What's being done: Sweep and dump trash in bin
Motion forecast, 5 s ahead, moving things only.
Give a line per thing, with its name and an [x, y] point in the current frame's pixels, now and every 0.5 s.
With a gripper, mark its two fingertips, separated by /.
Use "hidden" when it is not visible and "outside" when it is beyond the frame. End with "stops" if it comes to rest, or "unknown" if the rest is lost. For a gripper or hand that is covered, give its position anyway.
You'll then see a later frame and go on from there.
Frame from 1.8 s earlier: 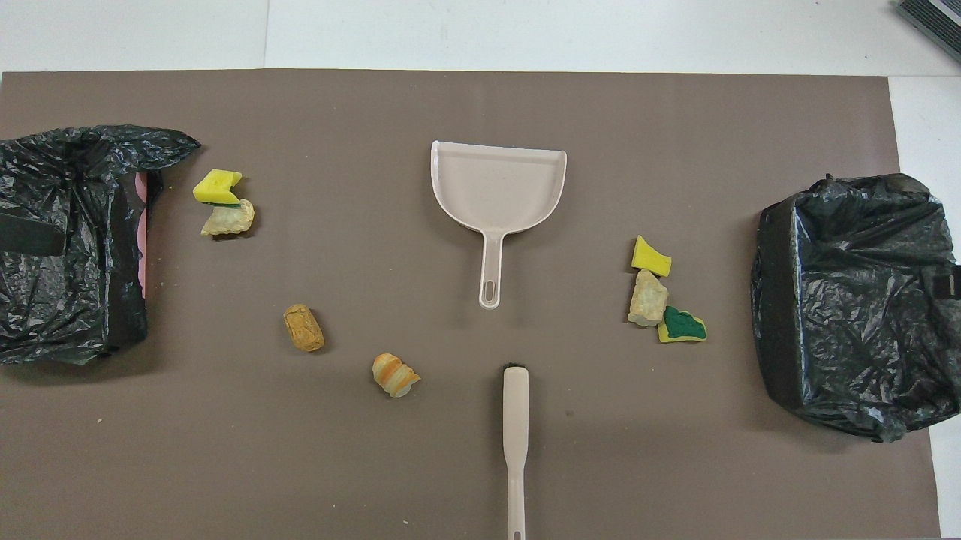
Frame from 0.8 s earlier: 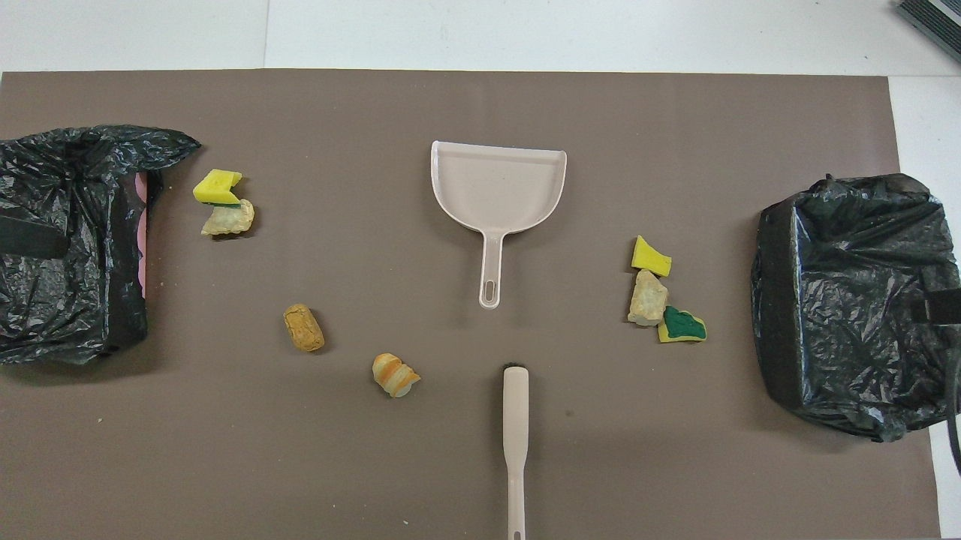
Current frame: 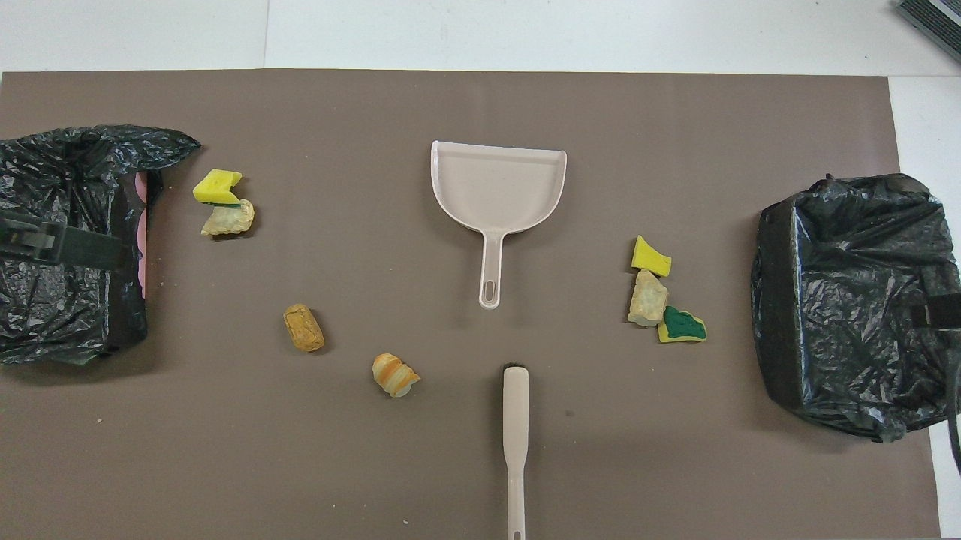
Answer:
beige hand brush: [515, 453] [515, 453] [515, 453] [515, 453] [515, 453] [514, 454] [504, 453] [460, 430] [355, 359] [236, 274] [160, 220]
robot's left gripper: [116, 255]/[23, 240] [258, 293]/[173, 279] [402, 342]/[326, 332] [497, 435]/[429, 426] [543, 501]/[482, 497] [530, 503]/[483, 499] [515, 496]/[494, 494] [475, 479]/[458, 480] [366, 397]/[348, 398] [236, 311]/[217, 310] [158, 256]/[138, 253]
robot's right gripper: outside/[923, 315] outside/[922, 316] outside/[896, 299] outside/[877, 310] [908, 273]/[828, 275] [805, 239]/[729, 238] [700, 204]/[630, 193] [654, 205]/[590, 194] [631, 220]/[569, 212] [561, 242]/[503, 242] [522, 264]/[468, 269]

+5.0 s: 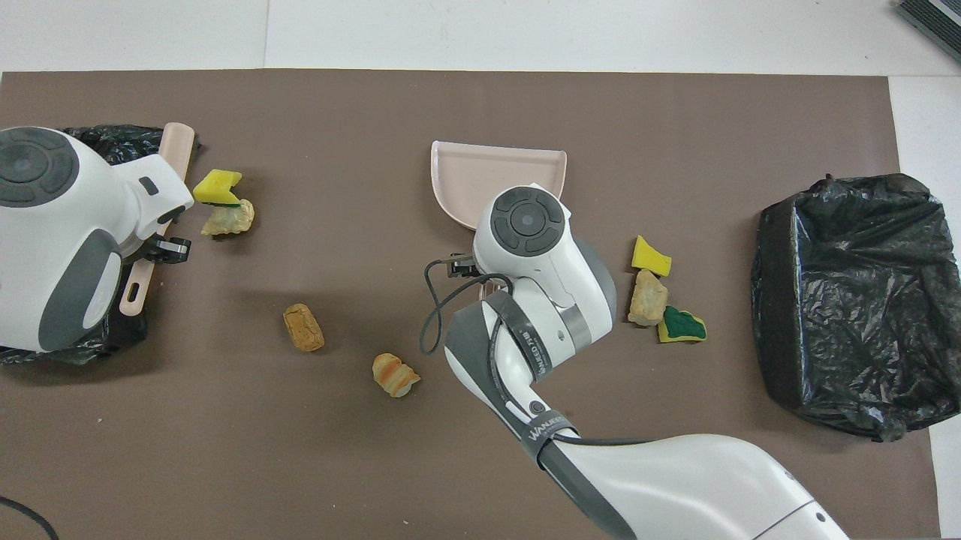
beige dustpan: [497, 204] [497, 204] [492, 201] [500, 202] [508, 248] [508, 317] [498, 345] [490, 349] stops
beige hand brush: [156, 218] [155, 223] [176, 247] [252, 278] [311, 318] [312, 358] [277, 365] [272, 366] [323, 381] [412, 393] [419, 366]
notched yellow sponge piece: [218, 187] [218, 187] [227, 187] [299, 214] [359, 252] [365, 262] [359, 260] [359, 260] [357, 270] [355, 292] [356, 295]
pale croissant piece: [228, 219] [228, 219] [239, 220] [314, 245] [377, 278] [390, 286] stops
brown bread roll: [303, 327] [303, 327] [303, 327] [303, 327] hidden hidden [299, 314] [307, 315] [348, 322] [447, 341] [493, 348]
orange-striped croissant piece: [395, 375] [395, 375] [395, 375] [395, 375] [395, 375] [395, 375] [395, 375] [395, 375] [399, 377] [442, 384] [472, 382]
robot's left gripper: [155, 254]/[135, 251] [151, 257]/[132, 253] [171, 279]/[153, 275] [249, 307]/[233, 303] [313, 349]/[297, 345] [318, 396]/[299, 395] [273, 393]/[254, 397] [277, 389]/[260, 394] [335, 411]/[319, 413] [429, 444]/[413, 445] [449, 400]/[433, 402]
robot's right gripper: [523, 266]/[470, 270] [522, 274]/[473, 279] [508, 267]/[489, 269] [552, 242]/[534, 251] [589, 272]/[580, 291] [603, 319]/[601, 340] [588, 341]/[588, 361] [574, 342]/[574, 362] stops

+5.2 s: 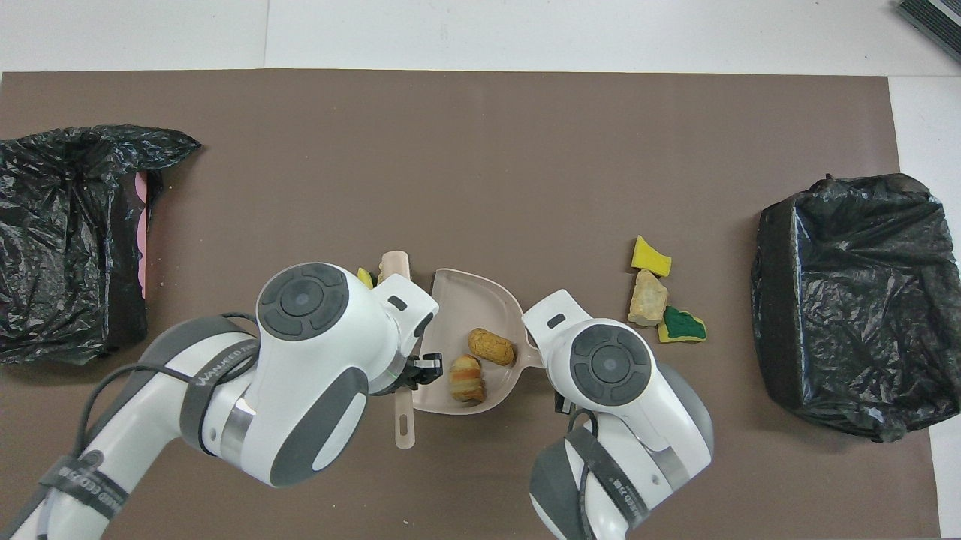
beige dustpan: [482, 347] [475, 348] [475, 348] [475, 348] [475, 348] [476, 347] [522, 351] [617, 349] [788, 347] [921, 342] [958, 334]
beige hand brush: [399, 348] [308, 297] [307, 302] [377, 340] [386, 356] [367, 363] [384, 376] [420, 419] [451, 467] [463, 478] [466, 478]
notched yellow sponge piece: [356, 295] [356, 295] [360, 296] [433, 316] [430, 369] [431, 379] [476, 387] [561, 387] [721, 386] [853, 380] [885, 374]
pale croissant piece: [393, 283] [393, 283] [396, 283] [438, 284] [466, 306] [466, 305] [506, 309] [594, 302] [760, 297] [891, 293] [918, 291]
brown bread roll: [491, 347] [485, 348] [485, 348] [485, 348] [486, 351] [486, 350] [532, 354] [626, 353] [796, 353] [928, 347] [949, 339]
orange-striped croissant piece: [467, 380] [460, 380] [459, 380] [460, 380] [461, 379] [461, 378] [507, 384] [595, 386] [756, 387] [888, 380] [920, 373]
robot's left gripper: [413, 381]/[396, 383] [314, 329]/[296, 329] [305, 334]/[289, 331] [377, 374]/[362, 368] [378, 391]/[362, 386] [373, 393]/[355, 396] [390, 402]/[373, 405] [431, 457]/[415, 458] [464, 512]/[447, 513] [474, 525]/[458, 526] [489, 510]/[454, 513]
robot's right gripper: [569, 351]/[566, 371] [562, 357]/[558, 377] [562, 356]/[558, 376] [562, 356]/[558, 376] [562, 356]/[558, 376] [562, 356]/[558, 376] [607, 349]/[605, 370] [711, 354]/[708, 378] [947, 380]/[941, 407] outside outside

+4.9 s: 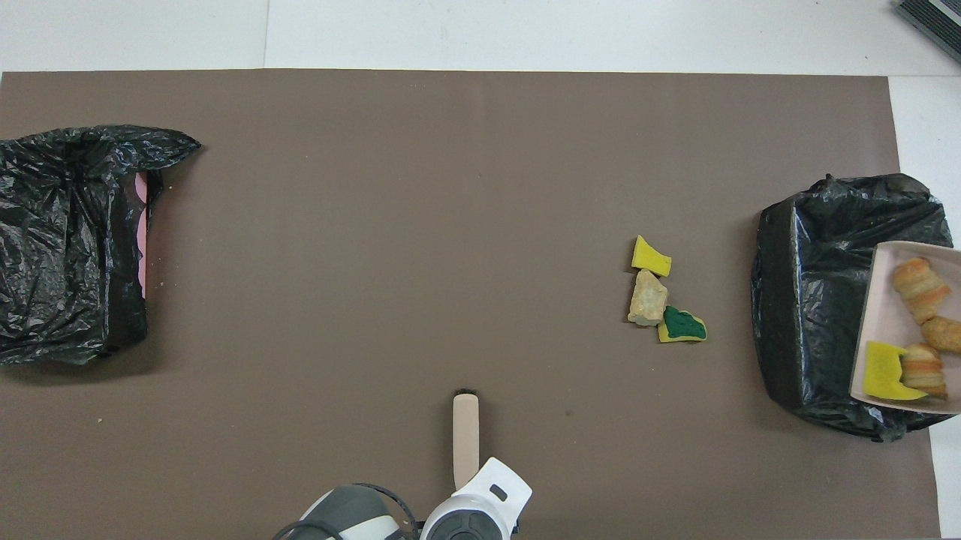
beige dustpan: [956, 333] [959, 337] [959, 331] [959, 330] [897, 294] [768, 252] [638, 221] [543, 210] [478, 209] [467, 208] [467, 208]
notched yellow sponge piece: [889, 372] [872, 380] [854, 372] [849, 369] [848, 369] hidden hidden [848, 369] stops
pale croissant piece: [920, 288] [905, 298] [836, 294] [818, 293] hidden hidden hidden [818, 293] stops
brown bread roll: [954, 337] [930, 344] [844, 352] [825, 354] [826, 354] hidden hidden [826, 354] stops
orange-striped croissant piece: [923, 370] [909, 379] [888, 378] [874, 375] [872, 375] hidden hidden [872, 375] stops
robot's left gripper: [480, 519]/[457, 522] [480, 419]/[419, 418] [423, 310]/[355, 307] [299, 265]/[220, 255] [153, 292]/[56, 280] [84, 289]/outside [74, 284]/outside [49, 287]/outside [50, 289]/outside [57, 293]/outside [59, 295]/outside
robot's right gripper: outside outside outside outside outside [894, 311]/[871, 330] [653, 300]/[630, 305] [545, 279]/[523, 279] [484, 276]/[464, 276] [485, 272]/[455, 272] [519, 268]/[459, 265]

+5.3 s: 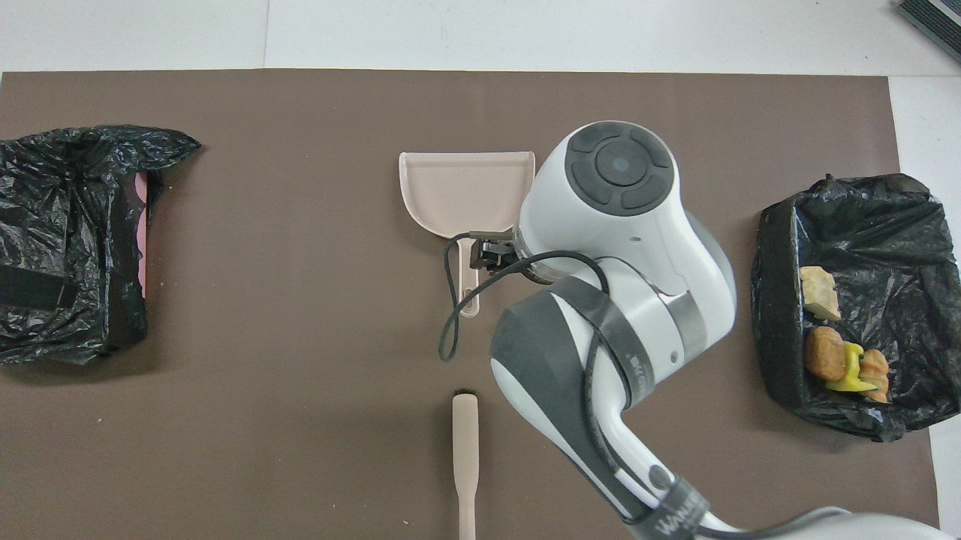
beige dustpan: [467, 208] [467, 208] [467, 208] [467, 208] [467, 208] [467, 208] [467, 208] [467, 208] [465, 210] [461, 217] [470, 243]
beige hand brush: [466, 478] [466, 478] [466, 478] [466, 478] [466, 478] [466, 478] [472, 478] [504, 468] [577, 435] [680, 360] [707, 326]
robot's left gripper: [62, 295]/outside [113, 267]/[18, 245] [248, 240]/[168, 219] [365, 238]/[295, 222] [455, 253]/[396, 245] [488, 263]/[433, 257] [486, 264]/[439, 259] [475, 265]/[451, 263] [464, 266]/[445, 264] [434, 279]/[416, 270] [420, 290]/[406, 276]
robot's right gripper: [564, 275]/[498, 269] [541, 394]/[470, 391] [517, 497]/[449, 494] outside outside outside [478, 538]/[462, 538] [507, 531]/[490, 530] [592, 510]/[573, 510] [697, 416]/[678, 416] [732, 366]/[715, 369]

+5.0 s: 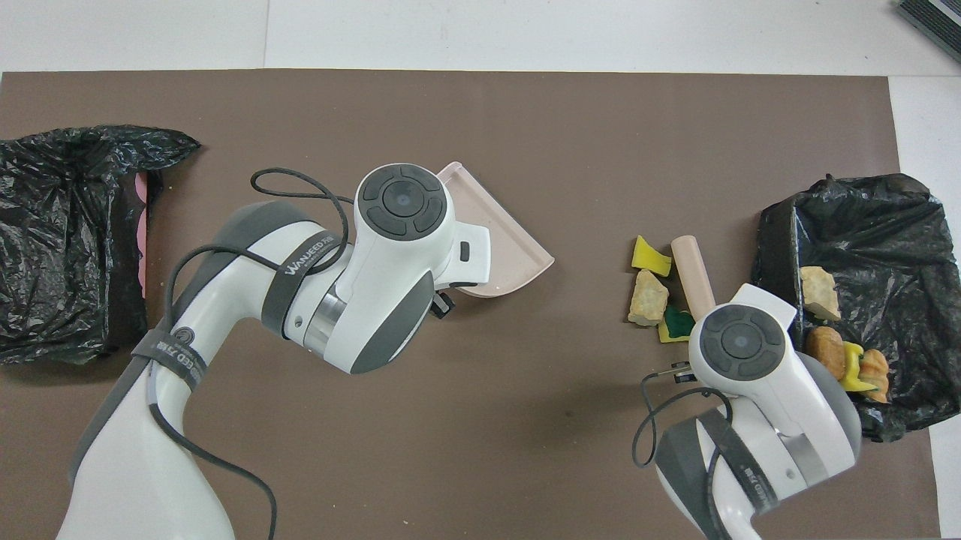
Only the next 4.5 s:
beige dustpan: [470, 245] [468, 291] [473, 311] [480, 324] [480, 324] [480, 324] [480, 324] [480, 324] [466, 314] [417, 281]
beige hand brush: [709, 324] [678, 322] [625, 321] [572, 332] [597, 344] [644, 347] [590, 355] [570, 365] [610, 401] [620, 437]
yellow sponge wedge: [650, 256] [623, 260] [573, 261] [513, 266] [490, 270] [490, 270] [490, 270] [490, 270] [476, 259] [430, 222]
pale croissant piece: [647, 299] [633, 301] [586, 302] [534, 313] [517, 322] [523, 320] [517, 321] hidden [443, 289] [402, 268]
green and yellow sponge piece: [682, 326] [668, 327] [621, 332] [578, 339] [579, 319] [575, 316] [538, 326] [502, 333] [490, 319] [438, 288]
robot's left gripper: [420, 292]/[406, 278] [412, 328]/[402, 311] [411, 346]/[404, 328] [415, 358]/[409, 340] [415, 358]/[409, 340] [415, 358]/[409, 340] [415, 358]/[409, 340] [416, 358]/[410, 340] [406, 348]/[400, 330] [343, 307]/[338, 288]
robot's right gripper: [731, 366]/[714, 369] [702, 361]/[686, 365] [642, 359]/[627, 362] [582, 373]/[568, 376] [619, 397]/[606, 400] [717, 391]/[701, 397] [601, 398]/[587, 403] [580, 404]/[565, 407] [629, 457]/[611, 458] [658, 516]/[638, 517]

